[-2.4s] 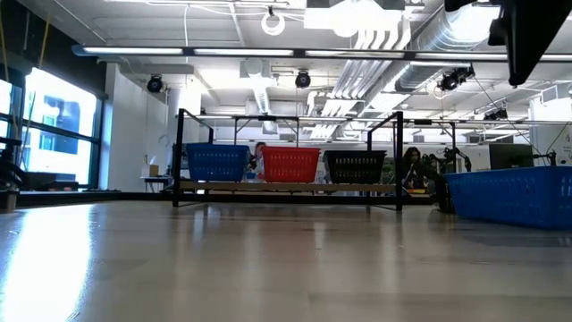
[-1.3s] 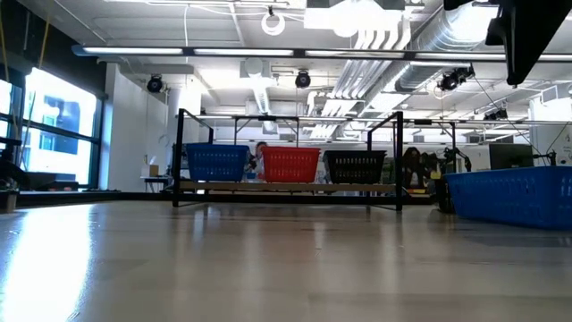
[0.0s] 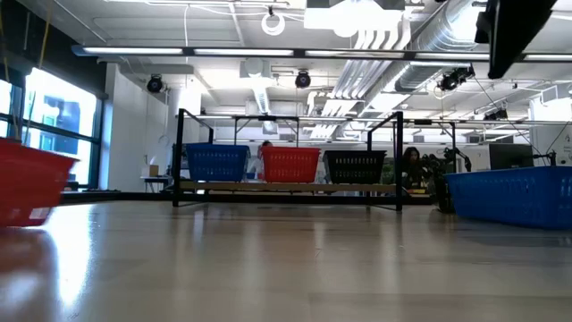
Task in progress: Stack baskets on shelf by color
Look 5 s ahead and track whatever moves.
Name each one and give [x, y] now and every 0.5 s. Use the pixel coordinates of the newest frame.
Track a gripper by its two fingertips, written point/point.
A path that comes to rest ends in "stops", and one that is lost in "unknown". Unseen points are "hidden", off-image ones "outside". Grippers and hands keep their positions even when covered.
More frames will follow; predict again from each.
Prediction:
red plastic basket: [14, 182] [109, 147] [204, 113] [268, 79] [281, 85] [282, 105] [281, 115] [281, 123] [282, 131] [283, 143] [281, 156]
robot's left gripper: outside [105, 114]/[104, 114] [219, 97]/[219, 97] [271, 60]/[271, 60] [288, 73]/[288, 73] [285, 91]/[285, 91] [287, 111]/[287, 111] [286, 119]/[286, 119] [286, 122]/[286, 122] [286, 139]/[286, 139] [285, 139]/[285, 140]
robot's right gripper: [501, 68]/[498, 75] [474, 66]/[474, 72] [448, 68]/[450, 73] [431, 80]/[435, 84] [407, 96]/[413, 99] [398, 109]/[405, 110] stops

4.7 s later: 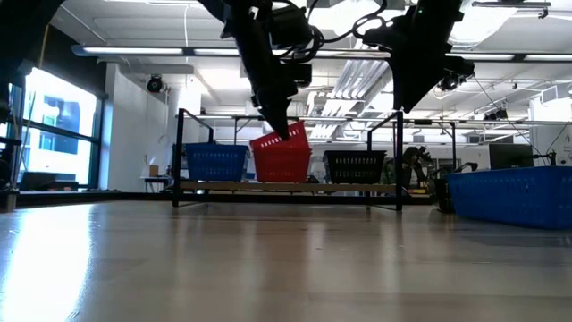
red plastic basket: [282, 148] [281, 161] stops
blue plastic basket: [529, 197] [529, 197] [529, 197] [529, 197] [529, 197] [529, 197] [529, 197] [533, 196] [513, 184] [447, 153] [381, 123]
robot's left gripper: [285, 139]/[285, 139] [287, 139]/[288, 140] [291, 112]/[293, 110] [271, 96]/[273, 90] [250, 83]/[252, 76] [234, 76]/[235, 68] [233, 76]/[235, 67] [233, 76]/[235, 67] [234, 76]/[235, 67] [232, 66]/[232, 56] [221, 41]/[217, 27]
robot's right gripper: [396, 111]/[402, 113] [396, 111]/[403, 113] [402, 112]/[408, 114] [448, 110]/[451, 111] [533, 123]/[531, 126] outside outside outside outside [539, 85]/[539, 85] [434, 56]/[434, 56]

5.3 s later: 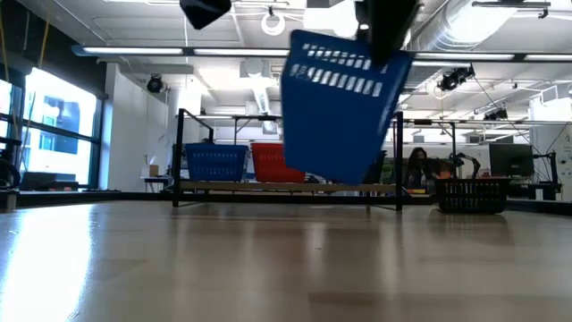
blue plastic basket: [341, 105] [321, 99] [300, 94] [286, 88] [278, 80] [269, 72] [261, 62] [253, 52] [246, 61] [239, 75] [237, 84]
robot's left gripper: [225, 10]/outside outside [243, 7]/outside [204, 48]/[194, 40] [213, 49]/[199, 46] [218, 45]/[203, 43] [216, 49]/[206, 48] [206, 55]/[205, 55] [201, 73]/[201, 73] [198, 82]/[198, 82] [202, 83]/[202, 83]
robot's right gripper: [381, 65]/[381, 65] [315, 52]/[315, 52] [316, 62]/[316, 62] [347, 72]/[347, 72] [342, 69]/[342, 69] [312, 59]/[312, 59] [309, 44]/[309, 44] [305, 44]/[304, 44] [300, 29]/[294, 33] [306, 35]/[302, 37] [305, 27]/[307, 31]

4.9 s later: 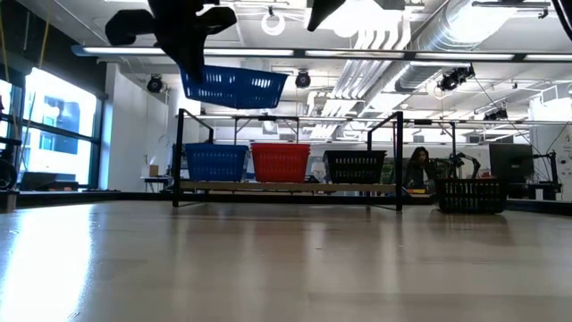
blue plastic basket: [234, 87] [247, 77] [247, 83] [250, 83] [250, 84] [252, 85] [257, 88] [262, 92] [262, 93] [245, 94] [222, 110]
robot's left gripper: [201, 84]/[201, 84] [219, 75]/[219, 75] [217, 84]/[217, 84] [218, 83]/[217, 83] [218, 83]/[217, 83] [223, 81]/[213, 86] [229, 75]/[215, 84] [240, 66]/[230, 77] [223, 37]/[218, 45] [204, 15]/[202, 21] [201, 13]/[200, 19]
robot's right gripper: [310, 28]/[310, 30] [282, 20]/[286, 27] [267, 48]/[271, 53] [262, 70]/[267, 76] [263, 74]/[263, 75] [266, 77]/[266, 77] [274, 84]/[274, 84] [279, 87]/[279, 87] [280, 88]/[280, 88] [261, 93]/[261, 93] [247, 112]/[247, 112]

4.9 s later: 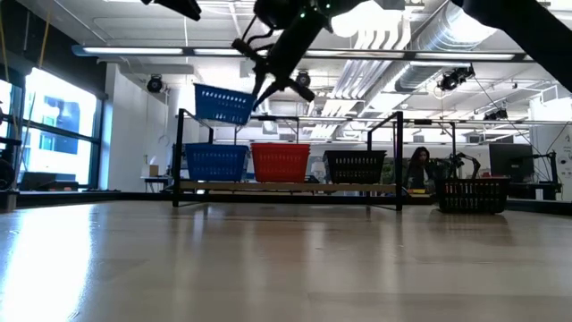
blue plastic basket: [224, 105] [217, 124] [219, 132] [220, 140] [219, 150] [218, 158] stops
robot's left gripper: [200, 13]/[200, 19] [201, 13]/[200, 19] [201, 13]/[200, 19] [201, 13]/[200, 19] [198, 17]/[197, 22] [187, 12]/[188, 17] stops
robot's right gripper: [250, 106]/[250, 106] [242, 125]/[242, 125] [248, 131]/[248, 131] [247, 130]/[251, 133] [234, 110]/[242, 116] [204, 91]/[212, 99] [193, 130]/[202, 135] [195, 135]/[204, 139] [196, 130]/[205, 135] [215, 103]/[223, 108] [274, 103]/[282, 104]

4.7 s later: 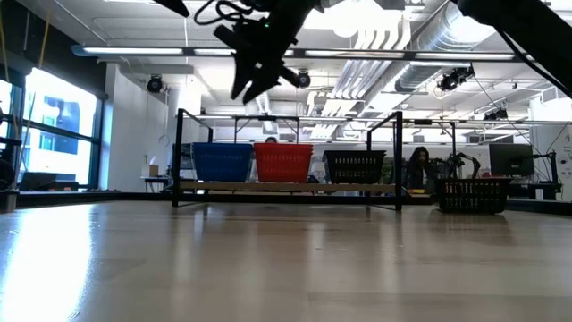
black plastic basket: [472, 196] [472, 196] [472, 196] [472, 196] [472, 196] [472, 196] [472, 196] [473, 196] [474, 196] [472, 188] [466, 163]
robot's left gripper: [187, 11]/[189, 16] [187, 12]/[190, 15] [185, 17]/[189, 19] [183, 19]/[188, 21] [183, 19]/[188, 21] [190, 26]/[194, 29] [194, 33]/[199, 37] [194, 33]/[199, 37] [194, 33]/[199, 37] [190, 36]/[194, 40] [190, 36]/[194, 40]
robot's right gripper: [233, 98]/[241, 102] [299, 101]/[306, 100] [344, 83]/[350, 80] [416, 80]/[424, 79] [459, 106]/[464, 107] [480, 141]/[481, 144] [484, 160]/[484, 161] [477, 175]/[474, 173] [477, 191]/[474, 189] [483, 193]/[483, 193] [466, 141]/[466, 141]

